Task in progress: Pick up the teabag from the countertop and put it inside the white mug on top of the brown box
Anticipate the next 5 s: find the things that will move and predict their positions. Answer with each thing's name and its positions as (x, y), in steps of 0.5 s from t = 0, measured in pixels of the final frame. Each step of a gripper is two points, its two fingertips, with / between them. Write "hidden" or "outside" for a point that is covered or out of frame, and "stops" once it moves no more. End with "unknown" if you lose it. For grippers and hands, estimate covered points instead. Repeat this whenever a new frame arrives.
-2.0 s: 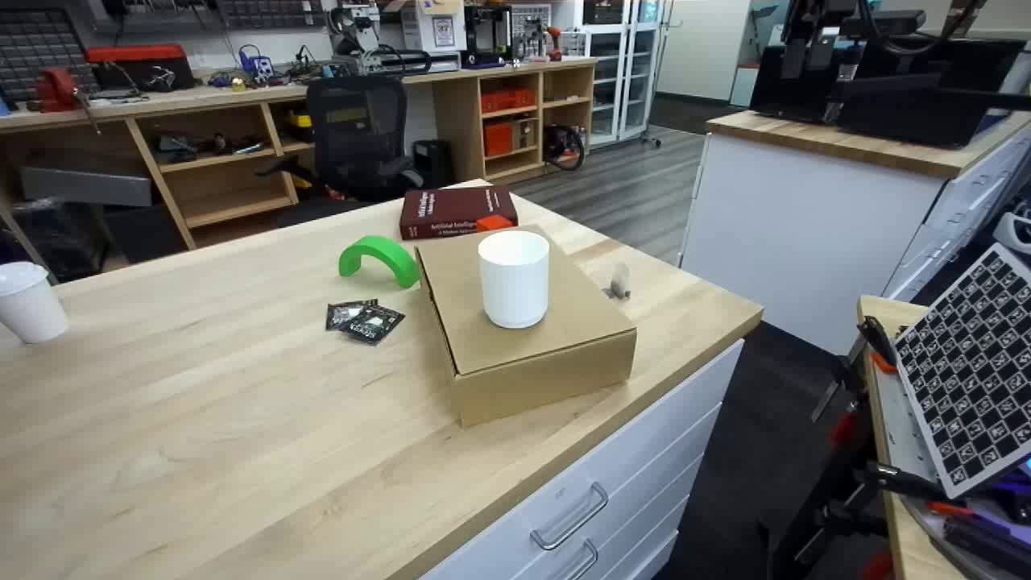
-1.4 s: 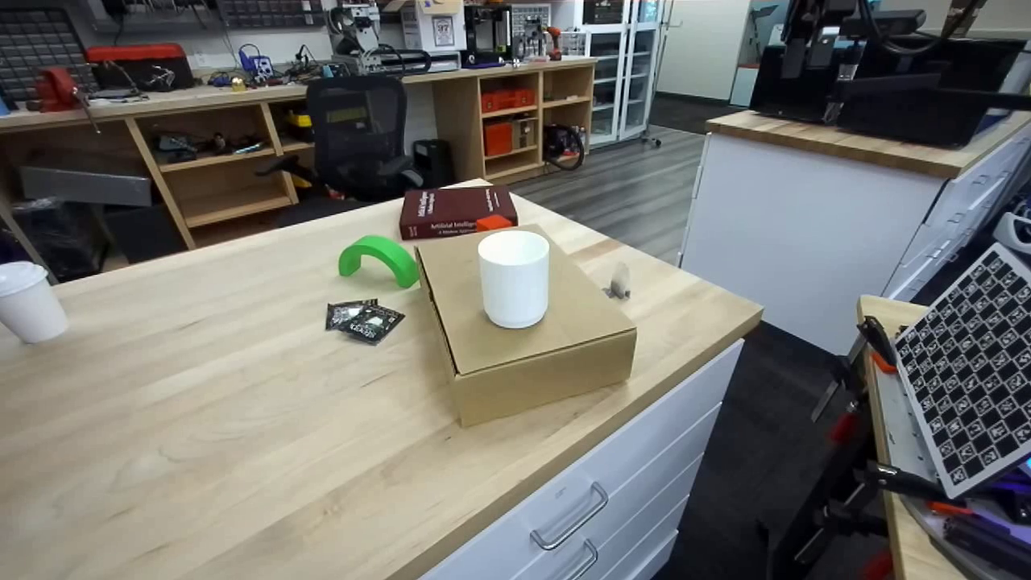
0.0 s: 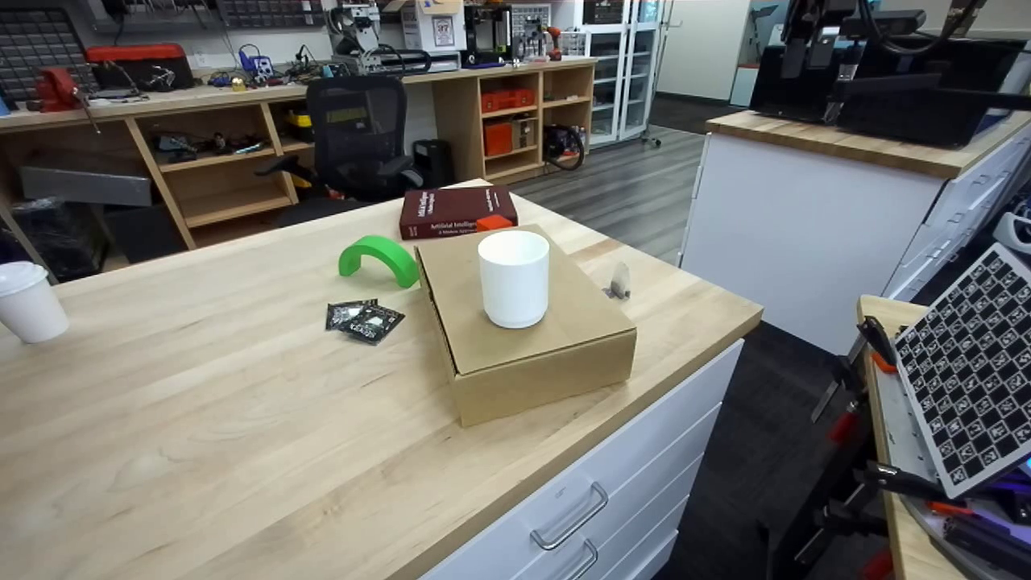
gripper: (788, 76)/(813, 68) (788, 76)/(813, 68) (784, 82)/(808, 76) (760, 112)/(781, 111) (733, 152)/(751, 157) (713, 180)/(729, 188) (689, 214)/(703, 227) (663, 230)/(674, 246) (633, 233)/(634, 252) (627, 232)/(617, 252) (631, 243)/(615, 261)

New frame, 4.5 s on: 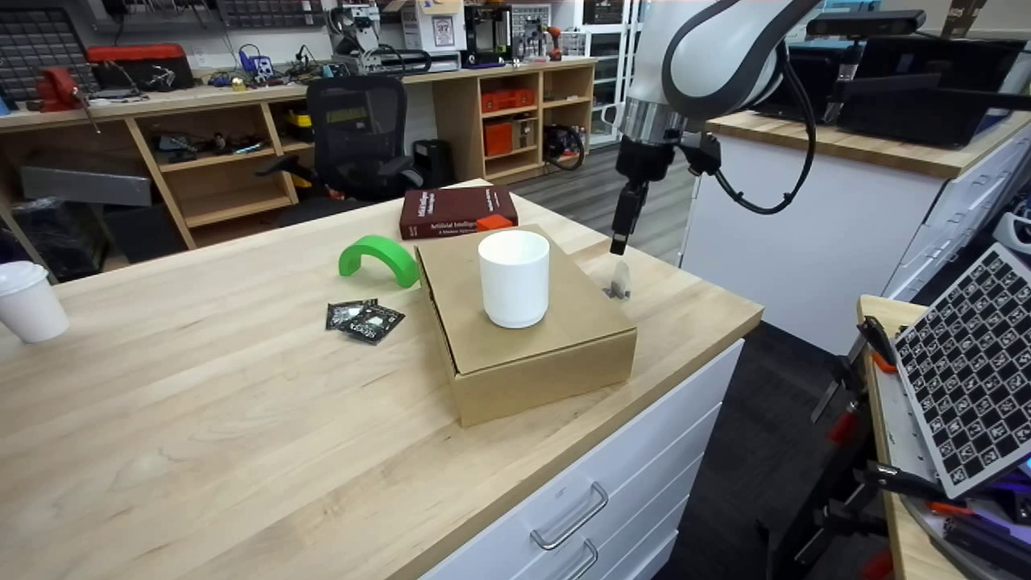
teabag: (619, 282) (619, 282) (619, 282) (619, 282) (619, 282) (618, 278) (617, 267) (615, 251) (615, 231) (626, 213) (647, 200)
gripper: (627, 232)/(618, 251) (631, 242)/(615, 260) (629, 260)/(611, 280) (631, 264)/(611, 285) (626, 271)/(613, 285) (619, 276)/(616, 280) (616, 271)/(615, 272) (608, 248)/(607, 249) (604, 230)/(603, 230) (613, 211)/(613, 212) (640, 202)/(640, 203)

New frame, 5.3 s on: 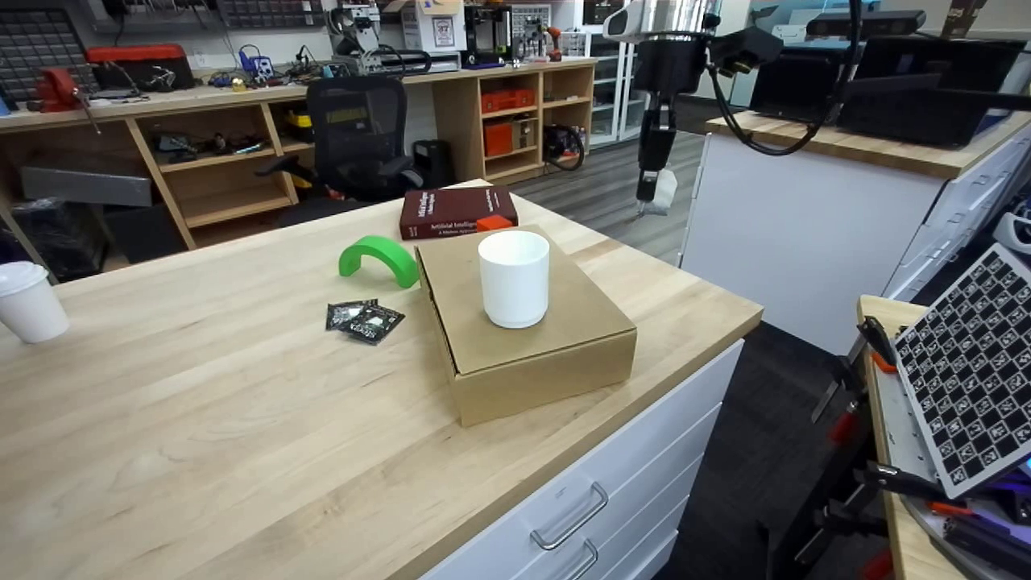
teabag: (659, 193) (633, 221) (602, 218) (575, 209) (560, 217) (548, 219) (532, 229) (516, 234) (503, 227) hidden hidden
gripper: (644, 198)/(644, 198) (625, 226)/(625, 227) (586, 227)/(586, 227) (560, 214)/(560, 214) (545, 223)/(545, 223) (534, 223)/(534, 224) (518, 233)/(518, 233) (500, 242)/(500, 243) (487, 229)/(489, 233) (480, 217)/(492, 233) (478, 204)/(495, 228)

